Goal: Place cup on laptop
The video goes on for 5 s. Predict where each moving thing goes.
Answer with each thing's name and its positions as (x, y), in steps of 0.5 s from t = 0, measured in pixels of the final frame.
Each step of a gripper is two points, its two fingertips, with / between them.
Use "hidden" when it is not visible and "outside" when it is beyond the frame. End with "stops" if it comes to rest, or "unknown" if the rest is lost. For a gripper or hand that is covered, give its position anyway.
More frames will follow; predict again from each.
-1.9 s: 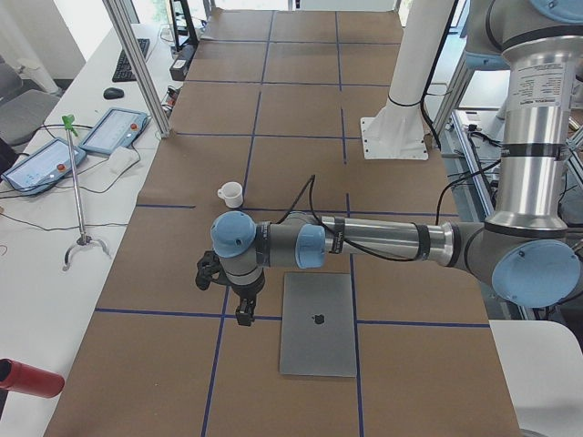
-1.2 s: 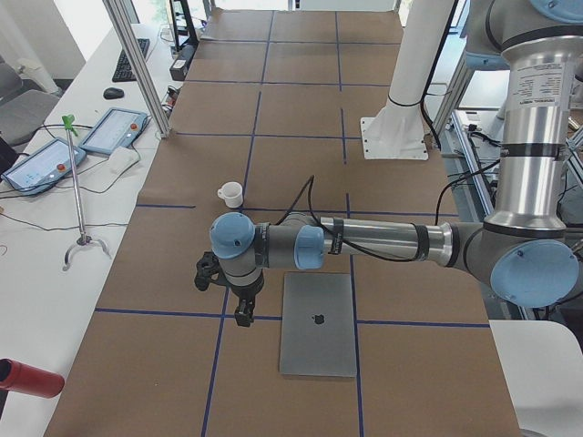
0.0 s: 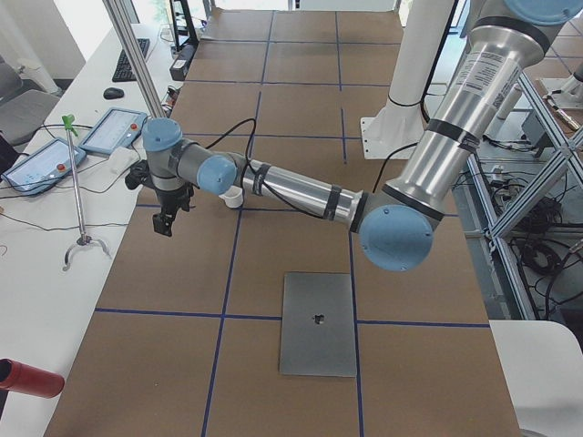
white cup: (231, 195) (231, 195) (231, 195) (231, 195) (231, 195) (232, 195) (234, 196) (236, 198) (238, 212) (240, 226) (257, 251)
robot's left gripper: (169, 237)/(186, 214) (177, 188)/(188, 169) (192, 186)/(201, 169) (204, 197)/(213, 180) (216, 201)/(224, 184) (219, 204)/(226, 189) (222, 202)/(225, 195) (224, 202)/(226, 199) (220, 196)/(221, 193) (215, 217)/(217, 213) (252, 269)/(254, 264)

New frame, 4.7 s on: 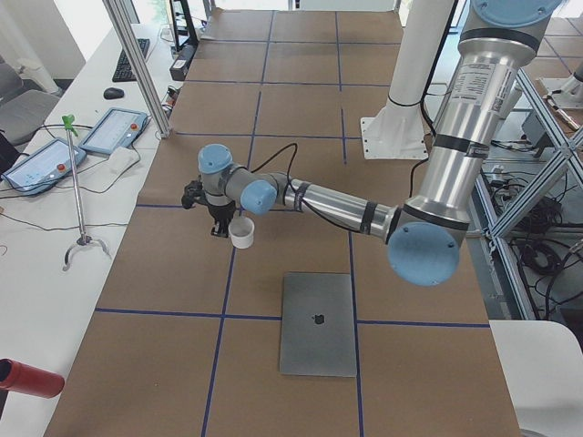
white cup: (240, 232) (268, 263) (295, 294) (309, 312) stops
robot's left gripper: (226, 238)/(228, 234) (270, 286)/(271, 282) (289, 307)/(289, 302) (291, 320)/(292, 315) (290, 319)/(291, 314) (291, 320)/(292, 315) (292, 321)/(293, 316) (293, 318)/(293, 313) (293, 317)/(293, 312) (292, 323)/(294, 304) (287, 313)/(291, 284)

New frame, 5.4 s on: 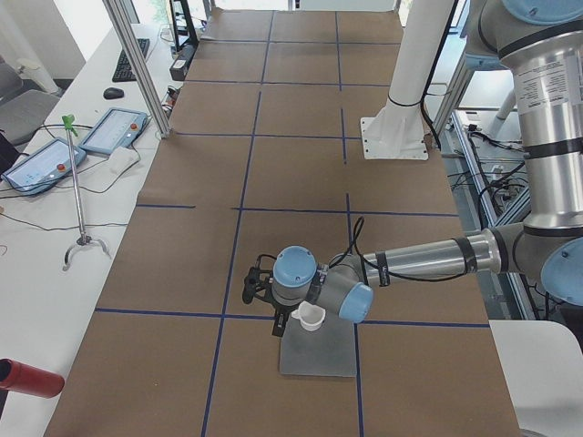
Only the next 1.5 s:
robot's left gripper: (278, 328)/(285, 297) (280, 340)/(288, 307) (272, 321)/(281, 288) (271, 320)/(280, 287)

